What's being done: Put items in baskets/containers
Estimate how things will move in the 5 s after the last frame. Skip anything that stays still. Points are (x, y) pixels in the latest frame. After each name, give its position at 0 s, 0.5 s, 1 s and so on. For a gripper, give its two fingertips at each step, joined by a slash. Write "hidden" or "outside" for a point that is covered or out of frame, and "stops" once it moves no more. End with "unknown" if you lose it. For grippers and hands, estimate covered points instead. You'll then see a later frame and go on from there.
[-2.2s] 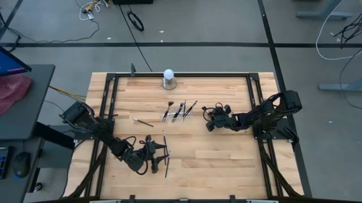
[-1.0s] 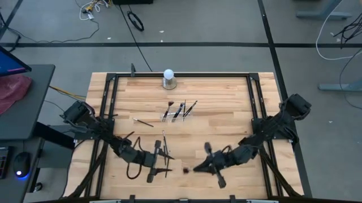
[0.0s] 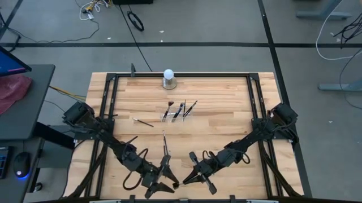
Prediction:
fluffy makeup brush: (187, 183) (187, 182) (182, 168) (161, 124) (161, 118) (161, 112) (162, 112) (164, 117) (163, 117) (162, 116) (160, 115)
robot's left gripper: (179, 183)/(174, 193) (177, 187)/(176, 189) (179, 172)/(179, 173) (164, 117)/(165, 118) (158, 109)/(159, 110) (161, 111)/(162, 114) (162, 102)/(165, 108) (151, 126)/(151, 130) (160, 106)/(160, 106) (156, 123)/(156, 124) (157, 115)/(157, 115)
robot's right gripper: (184, 184)/(184, 184) (184, 184)/(184, 183) (187, 179)/(186, 175) (189, 159)/(190, 155) (189, 159)/(190, 155) (188, 159)/(189, 155) (188, 158)/(189, 154) (187, 156)/(189, 152) stops

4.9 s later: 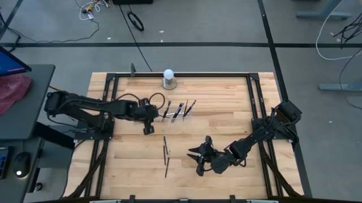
short white-tipped makeup brush: (143, 122) (143, 122) (143, 122) (143, 122) (143, 122) (143, 122) (143, 123) (143, 123) hidden hidden (140, 137)
robot's left gripper: (155, 118)/(155, 118) (157, 107)/(157, 107) (161, 96)/(161, 96) (136, 118)/(136, 119) (133, 126)/(135, 127) (134, 121)/(141, 123) (135, 118)/(143, 120) (139, 114)/(146, 116) (141, 116)/(144, 117) (142, 121)/(143, 122) (144, 134)/(145, 134)
robot's right gripper: (187, 154)/(189, 150) (187, 154)/(189, 150) (187, 154)/(189, 150) (187, 155)/(188, 151) (183, 162)/(184, 158) (183, 162)/(184, 158) (183, 162)/(184, 158) (183, 162)/(184, 158) (183, 163)/(184, 159) stops

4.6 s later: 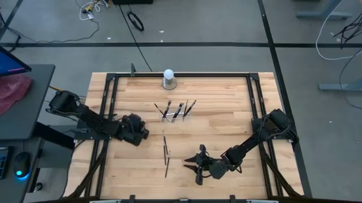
short white-tipped makeup brush: hidden (140, 137) (140, 137) (139, 140) (139, 139) (145, 141) (150, 146) (152, 147) (152, 147) (159, 138) (166, 130)
robot's left gripper: (143, 124)/(143, 124) (144, 135)/(145, 135) (144, 134)/(146, 137) (139, 138)/(141, 143) (138, 137)/(138, 138) (146, 140)/(146, 141) (154, 147)/(154, 147) (155, 147)/(155, 147) (155, 147)/(155, 147) (155, 147)/(155, 147) (155, 143)/(155, 148)
robot's right gripper: (184, 165)/(185, 161) (183, 165)/(184, 161) (183, 165)/(184, 161) (183, 164)/(184, 160) (182, 163)/(183, 159) (179, 157)/(180, 153) (168, 155)/(170, 147) (156, 149)/(159, 142) (156, 145)/(156, 144) (155, 147)/(155, 144) (166, 130)/(166, 130)

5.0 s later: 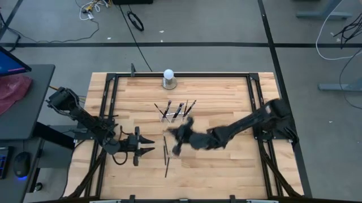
short white-tipped makeup brush: (166, 130) (169, 124) (172, 118) (175, 116) (180, 117) stops
thin black makeup brush: (165, 152) (165, 152) (165, 152) (165, 152) (165, 152) (165, 152) (165, 152) (165, 152) (165, 152) (167, 150) (172, 149)
robot's right gripper: (166, 130)/(166, 130) (175, 108)/(175, 108) (172, 113)/(173, 112) (172, 113)/(175, 110) (171, 113)/(175, 109) (165, 156)/(167, 152) (164, 141)/(168, 135) (164, 136)/(167, 132) (159, 138)/(162, 133) (165, 137)/(169, 132) (171, 136)/(173, 134)

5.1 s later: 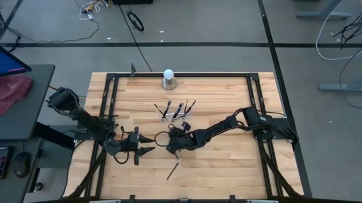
thin black makeup brush: (173, 148) (173, 157) (174, 166) (174, 175) (174, 178) (175, 181) hidden (136, 161) (132, 157) (127, 151) (126, 150)
long slim makeup brush: (174, 169) (179, 173) (183, 176) (187, 179) (191, 183) (195, 187) stops
robot's left gripper: (155, 141)/(155, 148) (155, 141)/(155, 148) (155, 145)/(155, 152) (158, 166)/(154, 174) (168, 176)/(163, 185) (166, 183)/(165, 185) (164, 187)/(164, 187) (167, 179)/(167, 179) (167, 174)/(167, 174) (159, 163)/(159, 165) (161, 151)/(161, 161)
robot's right gripper: (172, 137)/(174, 135) (177, 139)/(177, 138) (177, 134)/(178, 133) (167, 174)/(167, 174) (166, 179)/(166, 178) (167, 180)/(166, 179) (167, 179)/(167, 177) (173, 163)/(174, 158) (174, 154)/(177, 147) (175, 145)/(178, 142) (181, 146)/(181, 145)

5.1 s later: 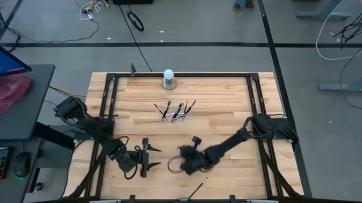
fine-tipped black makeup brush: hidden (171, 184) (169, 183) (169, 183) (161, 180) (159, 131) (160, 109) (162, 109) (163, 112) stops
robot's left gripper: (162, 151)/(161, 162) (164, 167)/(159, 179) (164, 184)/(158, 196) (164, 187)/(163, 189) (165, 183)/(164, 184) (164, 127)/(164, 128) (164, 104)/(164, 105) (165, 108)/(165, 108) (165, 104)/(166, 109) (167, 109)/(168, 116) (162, 129)/(162, 136)
robot's right gripper: (181, 149)/(182, 149) (170, 183)/(170, 183) (167, 183)/(167, 183) (167, 184)/(167, 184) (170, 176)/(170, 172) (181, 166)/(182, 161) (185, 175)/(186, 170) (187, 182)/(187, 177) (192, 190)/(191, 184) (199, 196)/(195, 186) (195, 181)/(194, 180)

